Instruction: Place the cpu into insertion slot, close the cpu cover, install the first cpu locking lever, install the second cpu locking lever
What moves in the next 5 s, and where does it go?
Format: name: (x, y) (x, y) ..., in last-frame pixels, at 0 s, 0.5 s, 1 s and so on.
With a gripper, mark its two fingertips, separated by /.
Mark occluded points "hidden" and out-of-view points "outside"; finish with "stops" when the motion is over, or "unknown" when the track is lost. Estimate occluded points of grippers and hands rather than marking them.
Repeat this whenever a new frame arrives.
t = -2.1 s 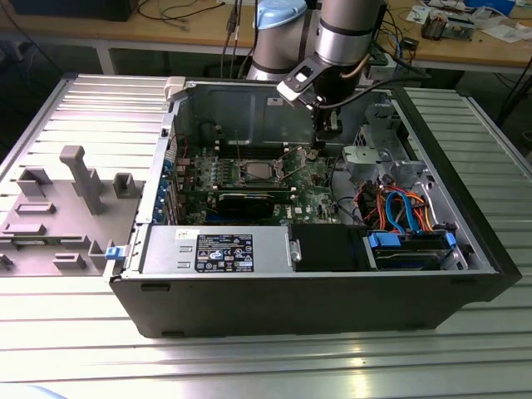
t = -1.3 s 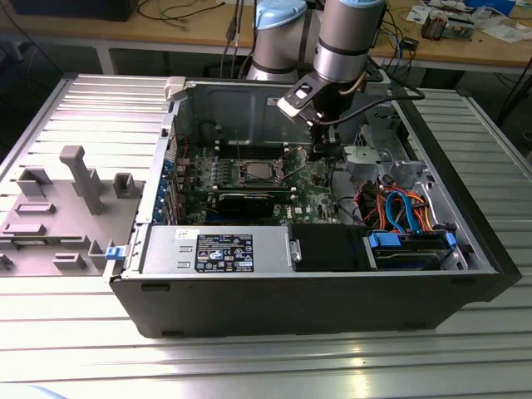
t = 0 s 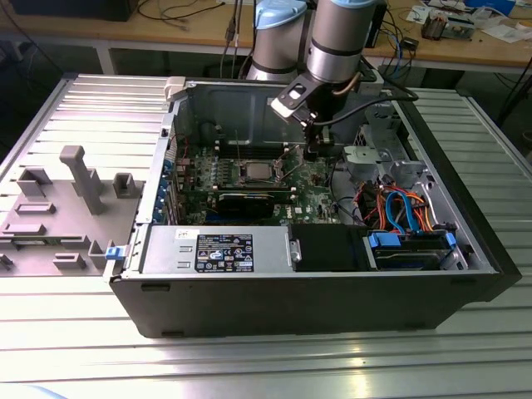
gripper: (309, 158)/(309, 158) (308, 158)/(308, 158) (307, 158)/(307, 158) (306, 158)/(305, 158) (304, 158)/(304, 158) (303, 158)/(302, 158) (302, 158)/(302, 158) (298, 158)/(298, 158) stops

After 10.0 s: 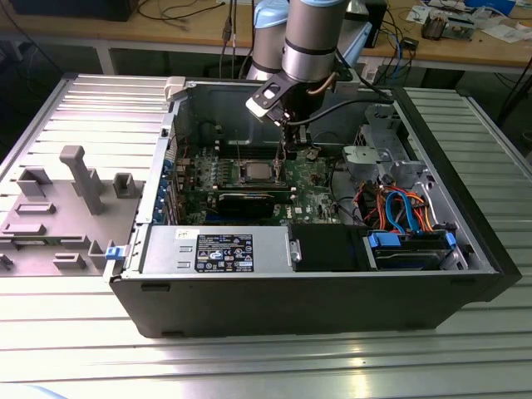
metal CPU socket cover: (280, 160) (280, 160) (279, 160) (279, 160) (276, 160) (267, 165) (259, 170) stops
gripper: (289, 158)/(289, 158) (289, 158)/(289, 158) (288, 159)/(288, 158) (288, 159)/(288, 158) (287, 159)/(287, 159) (273, 162)/(273, 161) (268, 164)/(268, 164) (265, 165)/(265, 165) (258, 167)/(258, 166) (254, 168)/(254, 167) (251, 168)/(251, 168)

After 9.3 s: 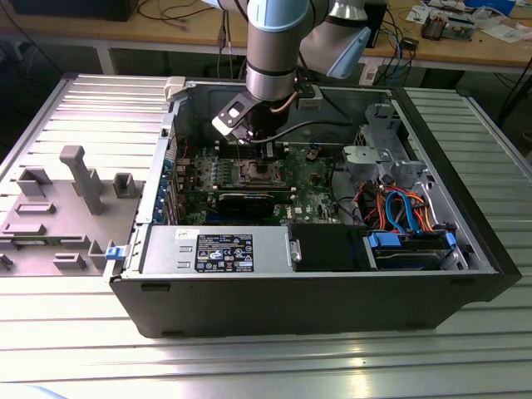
gripper: (261, 170)/(261, 170) (261, 168)/(261, 168) (262, 163)/(262, 162) (262, 158)/(262, 158) (263, 155)/(263, 154) stops

